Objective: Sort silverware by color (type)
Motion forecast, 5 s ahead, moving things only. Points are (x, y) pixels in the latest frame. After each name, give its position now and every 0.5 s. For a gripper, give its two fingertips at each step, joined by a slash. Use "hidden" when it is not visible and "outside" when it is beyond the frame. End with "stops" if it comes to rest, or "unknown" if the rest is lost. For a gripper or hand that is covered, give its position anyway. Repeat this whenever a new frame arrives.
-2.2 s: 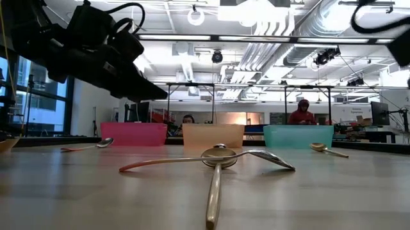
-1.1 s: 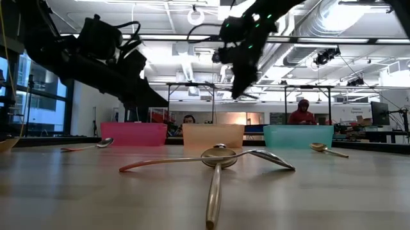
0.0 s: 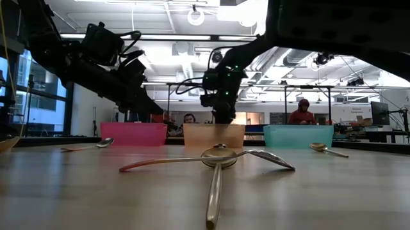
silver spoon with red handle: (211, 159) (211, 159) (211, 159) (211, 159) (211, 159) (211, 159) (211, 159) (213, 158) (201, 148) (183, 122) (180, 68)
robot's left gripper: (163, 112)/(163, 112) (163, 113)/(163, 113) (165, 109)/(165, 109) (168, 104)/(168, 103) (158, 98)/(155, 91) (170, 127)/(165, 119) (188, 156)/(186, 154) (185, 164)/(184, 166) (174, 169)/(174, 170) (153, 129)/(152, 129) (169, 80)/(169, 78)
robot's right gripper: (217, 135)/(218, 136) (209, 112)/(209, 112) (194, 108)/(194, 108) (217, 90)/(217, 90) (226, 81)/(226, 81) stops

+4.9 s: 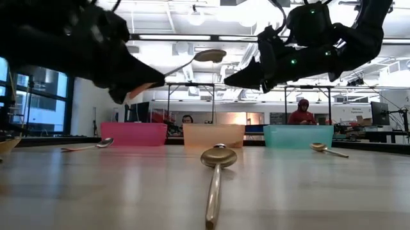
silver spoon with red handle: (179, 70) (183, 63) (187, 56) (189, 53) (207, 58) (236, 63) hidden hidden hidden hidden hidden
robot's left gripper: (166, 82)/(166, 80) (182, 72)/(182, 71) (187, 59)/(187, 58) (187, 58)/(187, 57) (187, 66)/(187, 60) (187, 73)/(187, 68) (187, 74)/(187, 69) (187, 75)/(187, 69) (185, 82)/(185, 80) (154, 96)/(154, 96) (60, 87)/(57, 85)
robot's right gripper: (224, 82)/(224, 82) (226, 78)/(226, 78) (203, 48)/(203, 52) (189, 38)/(191, 43) (197, 45)/(197, 45) (252, 77)/(252, 77) (279, 115)/(279, 115) (283, 127)/(283, 127) (279, 117)/(279, 117) (253, 88)/(253, 88) (244, 78)/(244, 78)

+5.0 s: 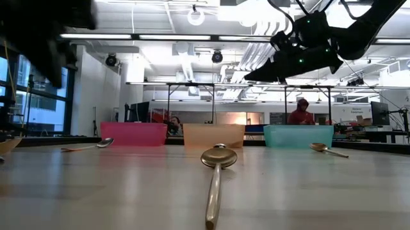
gold spoon: (5, 146) (5, 146) (5, 146) (9, 136) (45, 101) (120, 95) hidden hidden hidden hidden hidden
robot's left gripper: (60, 87)/(57, 85) outside outside outside (30, 96)/(30, 96) (131, 92)/(131, 92) (136, 106)/(136, 106) (133, 122)/(133, 123) (138, 120)/(138, 121) (152, 98)/(152, 98) (171, 83)/(171, 83)
robot's right gripper: (244, 78)/(244, 78) (245, 79)/(245, 79) (245, 79)/(245, 79) (245, 79)/(245, 79) (245, 80)/(245, 80) (245, 80)/(245, 80) (245, 80)/(245, 80) (245, 80)/(245, 80) (245, 81)/(245, 81) (247, 90)/(247, 90) (273, 122)/(276, 122)

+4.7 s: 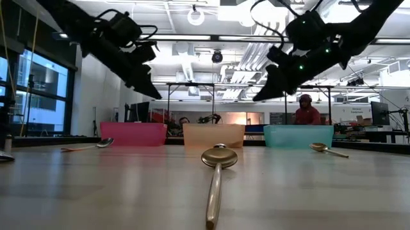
gold spoon: (327, 150) (327, 150) (327, 150) (332, 151) (330, 147) (277, 118) (236, 62) (214, 37) (205, 42) (176, 68) (146, 104)
robot's left gripper: (160, 97)/(160, 97) (171, 77)/(171, 77) (175, 74)/(175, 74) (175, 76)/(175, 76) (177, 94)/(177, 94) (180, 92)/(180, 91) (201, 62)/(200, 54) (214, 42)/(214, 31) (213, 38)/(213, 37) (187, 68)/(187, 67) (145, 105)/(145, 105)
robot's right gripper: (253, 100)/(253, 100) (282, 127)/(287, 127) (310, 132)/(319, 132) (321, 151)/(329, 152) (318, 153)/(318, 153) (257, 112)/(257, 112) (229, 47)/(229, 47) (205, 24)/(205, 24) (200, 23)/(200, 23) (213, 44)/(213, 44) (225, 63)/(225, 63)

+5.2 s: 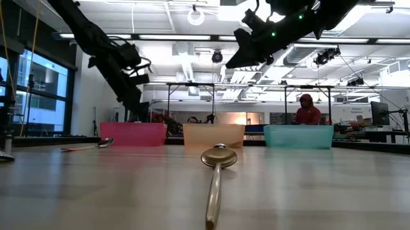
silver spoon with red handle: (90, 146) (90, 146) (90, 146) (90, 146) (90, 146) (92, 146) (103, 145) (118, 128) (137, 100) (155, 73) (158, 68)
robot's left gripper: (142, 116)/(143, 116) (140, 124)/(141, 125) (147, 103)/(147, 104) (131, 111)/(131, 111) (97, 128)/(103, 128) (93, 145)/(99, 145) (98, 148)/(98, 148) (150, 110)/(150, 110) (164, 64)/(164, 64) (165, 58)/(165, 58) (165, 61)/(165, 61)
robot's right gripper: (226, 66)/(226, 66) (227, 69)/(227, 69) (230, 76)/(230, 76) (246, 94)/(246, 94) (246, 95)/(246, 95) (246, 95)/(246, 95) (246, 95)/(246, 95) (240, 92)/(240, 92) (190, 80)/(193, 87) (151, 63)/(155, 73) (152, 71)/(152, 72)

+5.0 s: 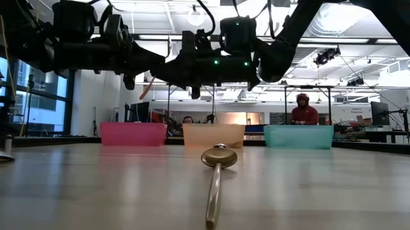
silver spoon with red handle: (158, 68) (177, 75) (283, 95) (295, 118) hidden hidden hidden hidden hidden hidden hidden
silver utensil: (220, 148) (220, 148) (220, 148) (220, 148) (220, 148) (220, 148) (220, 148) (222, 148) (225, 149) (228, 148) (230, 143)
robot's left gripper: (165, 61)/(165, 61) (161, 73)/(161, 69) (161, 73)/(161, 70) (160, 74)/(161, 71) (161, 74)/(161, 71) (161, 74)/(161, 71) (159, 82)/(160, 79) (159, 83)/(160, 80) (159, 85)/(159, 83) stops
robot's right gripper: (152, 71)/(152, 72) (174, 80)/(174, 80) (280, 98)/(280, 98) (300, 128)/(300, 128) (303, 140)/(303, 139) (294, 114)/(295, 112) (260, 105)/(261, 106) (231, 123)/(234, 124) (215, 146)/(226, 147) (219, 152)/(223, 152) (215, 133)/(215, 133)

